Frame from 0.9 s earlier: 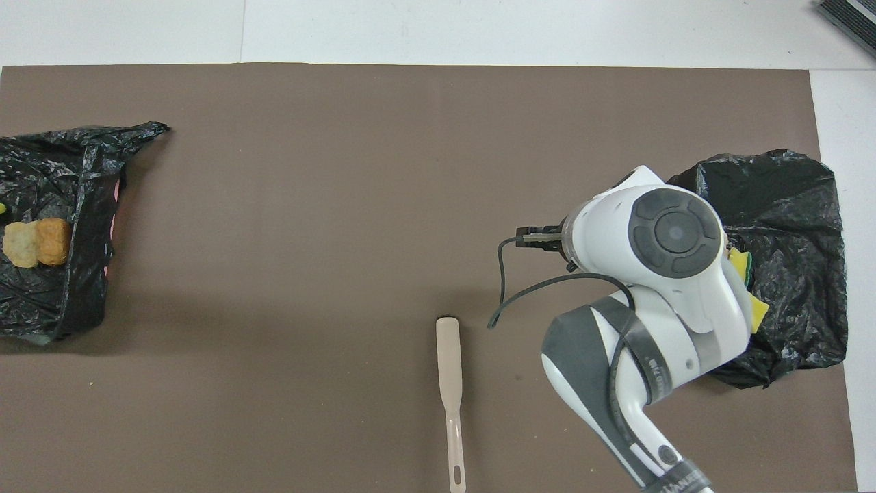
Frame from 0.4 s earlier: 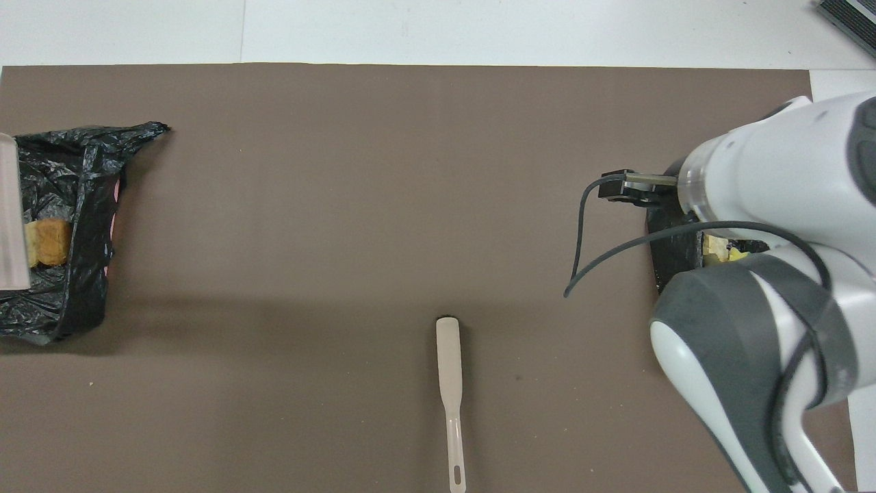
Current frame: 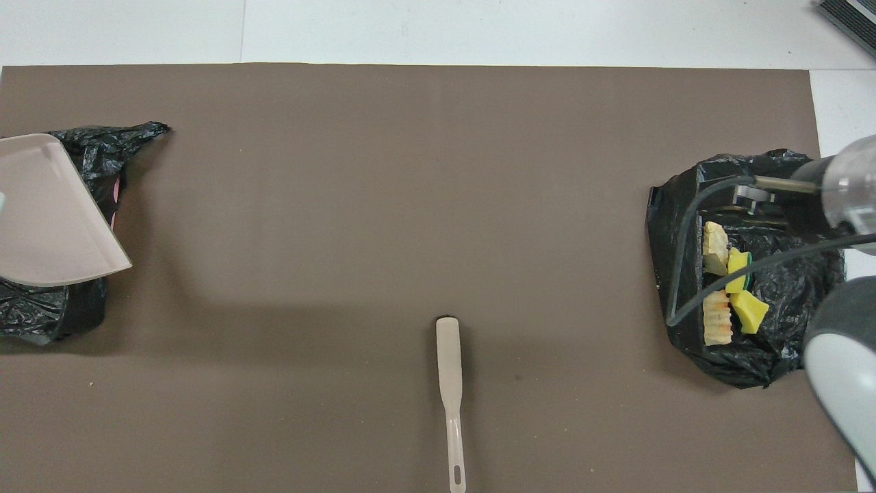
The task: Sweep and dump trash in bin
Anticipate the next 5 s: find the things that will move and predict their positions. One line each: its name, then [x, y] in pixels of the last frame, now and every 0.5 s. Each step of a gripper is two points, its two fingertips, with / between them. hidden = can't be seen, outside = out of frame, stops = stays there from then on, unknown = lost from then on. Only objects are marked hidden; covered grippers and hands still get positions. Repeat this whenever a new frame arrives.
beige plastic dustpan: [36, 214] [138, 205] [245, 204] [351, 215] [414, 201] [434, 201] [442, 201] stops
robot's left gripper: outside [47, 274]/[27, 260] [194, 277]/[173, 269] [332, 285]/[312, 281] [412, 255]/[394, 254] [448, 256]/[431, 256] [462, 250]/[424, 252] [405, 193]/[349, 199] [284, 167]/[224, 164] [180, 169]/[115, 160] [126, 200]/[57, 191]
robot's right gripper: [791, 221]/[710, 206] outside/[847, 249] outside/[818, 265] outside/[818, 265] stops

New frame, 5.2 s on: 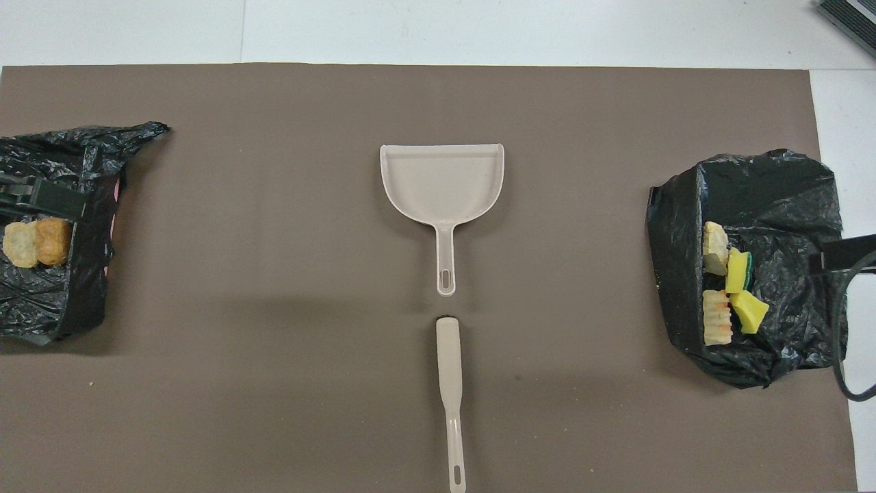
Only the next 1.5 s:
robot's left gripper: [85, 213]/[14, 206] [74, 229]/outside [74, 248]/outside [79, 248]/[4, 241]

